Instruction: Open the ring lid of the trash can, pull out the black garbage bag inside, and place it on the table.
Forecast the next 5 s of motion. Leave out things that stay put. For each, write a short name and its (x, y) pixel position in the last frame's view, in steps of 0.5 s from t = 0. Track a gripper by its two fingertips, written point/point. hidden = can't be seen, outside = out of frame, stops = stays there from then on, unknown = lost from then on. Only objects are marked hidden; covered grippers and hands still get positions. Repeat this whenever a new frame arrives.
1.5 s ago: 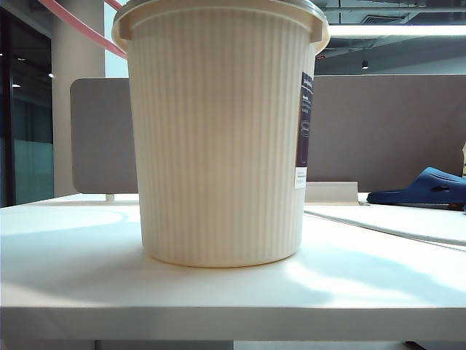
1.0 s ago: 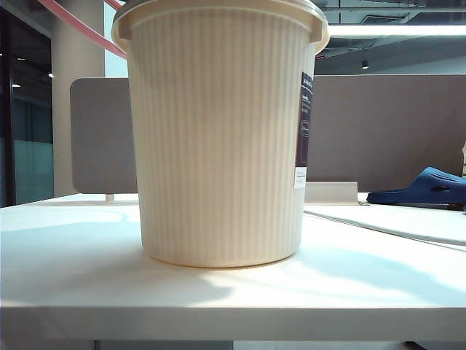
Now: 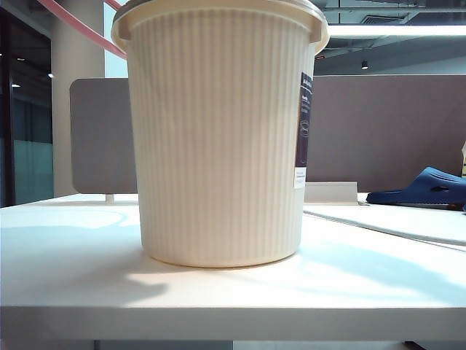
black garbage bag: hidden hidden hidden hidden (14, 11) (10, 10) (27, 56) (36, 86) (40, 105) (46, 122) (48, 135)

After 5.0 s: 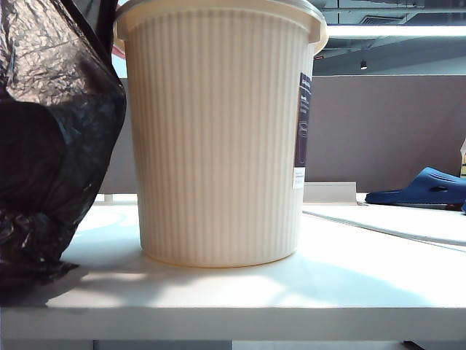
black garbage bag: (48, 135) (51, 139) (52, 143) (52, 150) (53, 157) (54, 164) stops
robot's left gripper: outside outside outside outside outside outside (16, 0)/outside (16, 5)/(18, 4) (6, 7)/(28, 1) outside/(25, 6) outside

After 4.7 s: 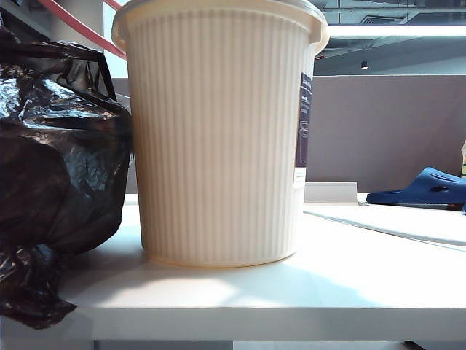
robot's left gripper: outside/(21, 0) outside/(22, 1) outside outside outside outside outside outside outside outside outside
robot's right gripper: outside outside outside outside outside outside outside outside outside (383, 10)/(387, 12) (392, 67)/(397, 68)

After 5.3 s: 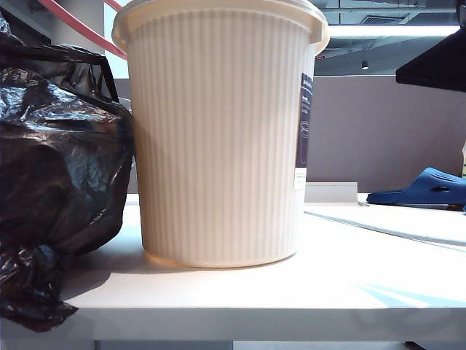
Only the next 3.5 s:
black garbage bag: (55, 169) (55, 175) (55, 178) stops
robot's right gripper: (392, 72)/(397, 73) (392, 111)/(396, 112) (395, 135)/(399, 135) (399, 126)/(403, 126) outside outside outside outside

